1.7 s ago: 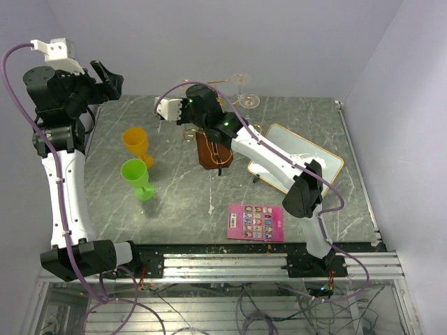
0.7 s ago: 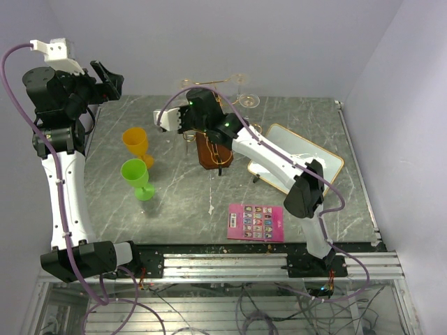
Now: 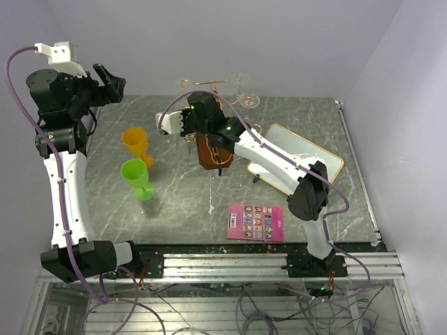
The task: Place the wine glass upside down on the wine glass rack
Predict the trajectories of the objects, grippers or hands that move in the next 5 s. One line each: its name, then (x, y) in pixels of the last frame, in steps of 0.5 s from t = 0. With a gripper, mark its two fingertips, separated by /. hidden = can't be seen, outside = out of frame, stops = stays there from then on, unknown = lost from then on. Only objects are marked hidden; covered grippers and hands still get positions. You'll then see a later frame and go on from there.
orange plastic wine glass: (138, 146) (138, 146) (138, 146) (138, 146) (138, 146) (138, 146) (135, 140) (131, 133) (127, 100) (148, 76) (187, 75)
robot's left gripper: (98, 82)/(123, 80) (99, 83)/(125, 81) (100, 85)/(125, 84) (102, 99)/(127, 98) (102, 122)/(126, 122) (116, 142)/(131, 143) (122, 141)/(127, 141) (123, 132)/(123, 132) (109, 91)/(109, 91) (122, 61)/(122, 61) (167, 65)/(167, 65)
robot's right gripper: (188, 112)/(188, 110) (191, 112)/(191, 108) (196, 114)/(196, 108) (205, 108)/(207, 97) (235, 101)/(246, 83) (262, 101)/(278, 85) (258, 105)/(272, 89) (256, 108)/(270, 91) (252, 103)/(269, 89) (239, 100)/(253, 88) (229, 104)/(239, 98)

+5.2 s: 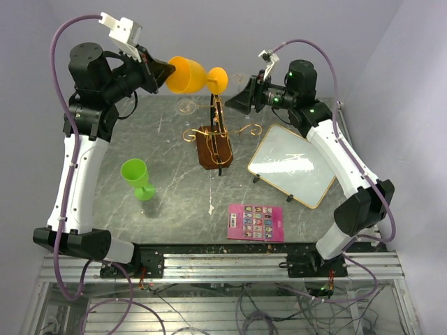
orange plastic wine glass: (194, 77) (201, 85) (203, 90) (209, 95) (226, 111) (239, 133) (238, 148) (239, 148) (241, 148) (245, 147) (249, 147)
robot's left gripper: (175, 67)/(175, 67) (185, 74)/(185, 74) (189, 79)/(189, 79) (188, 82)/(193, 86) (177, 84)/(193, 101) (165, 81)/(185, 99) (156, 80)/(178, 95) stops
robot's right gripper: (226, 103)/(233, 98) (226, 99)/(230, 97) (228, 97)/(229, 96) (234, 92)/(235, 92) (254, 91)/(255, 90) (263, 108)/(264, 107) (255, 120)/(255, 118) (254, 121)/(254, 120) (254, 120)/(254, 119) (259, 119)/(259, 118) (262, 119)/(262, 118)

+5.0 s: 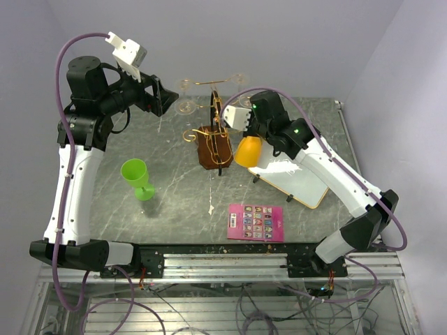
robot's left gripper: (156, 80)/(178, 94) (157, 81)/(178, 94) (156, 82)/(177, 96) (156, 82)/(177, 96) (157, 83)/(178, 97) (157, 84)/(178, 98) (155, 85)/(177, 100) (152, 90)/(174, 105) (151, 92)/(173, 107) (150, 93)/(172, 109) (149, 95)/(171, 111)
robot's right gripper: (262, 119)/(262, 118) (263, 122)/(263, 121) (264, 123)/(264, 121) (261, 125)/(262, 124) (261, 129)/(261, 127) (261, 130)/(262, 126) (261, 131)/(262, 127) (251, 135)/(254, 123) (243, 131)/(249, 116) (247, 127)/(253, 114) (251, 126)/(257, 114)

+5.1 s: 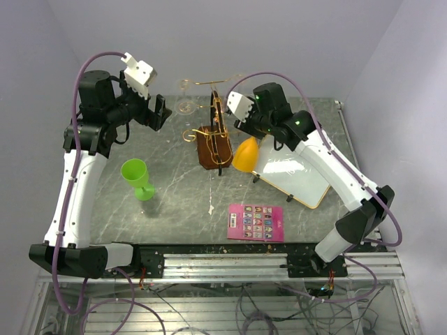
orange plastic wine glass: (248, 149) (248, 149) (249, 151) (250, 153) (248, 155) (249, 153) (252, 142) (254, 141) (253, 143) (253, 145) (253, 148)
robot's left gripper: (149, 95)/(171, 111) (149, 95)/(171, 111) (149, 96)/(171, 112) (149, 96)/(171, 112) (149, 97)/(171, 113) (149, 97)/(171, 113) (149, 97)/(170, 114) (149, 98)/(170, 115) (149, 98)/(170, 115) (149, 99)/(170, 116) (142, 103)/(164, 120)
robot's right gripper: (251, 126)/(257, 115) (257, 126)/(259, 122) (263, 126)/(263, 125) (262, 127)/(262, 126) (259, 130)/(259, 129) (256, 136)/(256, 133) (253, 145)/(253, 141) (254, 147)/(254, 143) (255, 145)/(255, 141) (256, 143)/(256, 139) (256, 140)/(256, 134)

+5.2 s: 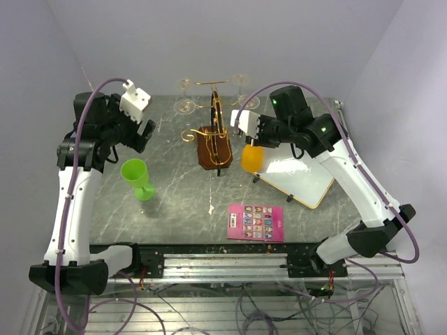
green plastic wine glass: (138, 179) (138, 179) (138, 179) (137, 178) (134, 145) (136, 105) (168, 70) (186, 74) (200, 81) (210, 87) (214, 96)
robot's left gripper: (129, 118)/(151, 134) (116, 156)/(132, 164) (123, 166)/(130, 170) (127, 168)/(127, 168) (120, 143)/(120, 143) (117, 95)/(117, 95) (144, 64)/(144, 64) (177, 72)/(177, 72) (185, 77)/(185, 77) (189, 79)/(189, 80) (180, 82)/(193, 95)
robot's right gripper: (256, 138)/(257, 130) (256, 138)/(257, 127) (256, 139)/(258, 129) (254, 141)/(256, 130) (260, 130)/(271, 106) (266, 104)/(287, 83) (254, 97)/(270, 81) (234, 98)/(245, 86) (234, 91)/(238, 88) (238, 88)/(238, 87) (244, 86)/(245, 85)

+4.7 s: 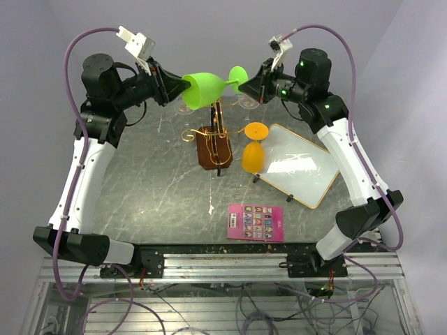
green plastic wine glass: (211, 88) (216, 100) (202, 153) (197, 168) (198, 168) (199, 168) (198, 164) (194, 157) (198, 152) (198, 152) (194, 156)
robot's left gripper: (188, 81)/(191, 83) (171, 85)/(187, 101) (144, 80)/(165, 94) (137, 80)/(158, 89) (137, 79)/(158, 87) (138, 80)/(158, 88) (138, 80)/(158, 89) (137, 80)/(157, 88) (137, 80)/(157, 89) (137, 80)/(157, 89) (131, 79)/(152, 84)
robot's right gripper: (239, 87)/(240, 86) (246, 90)/(247, 89) (223, 126)/(223, 125) (210, 140)/(210, 139) (211, 138)/(212, 137) (210, 138)/(210, 137) (210, 136)/(210, 135) (210, 129)/(210, 128) (214, 125)/(214, 124) (211, 124)/(211, 123) (204, 129)/(204, 128)

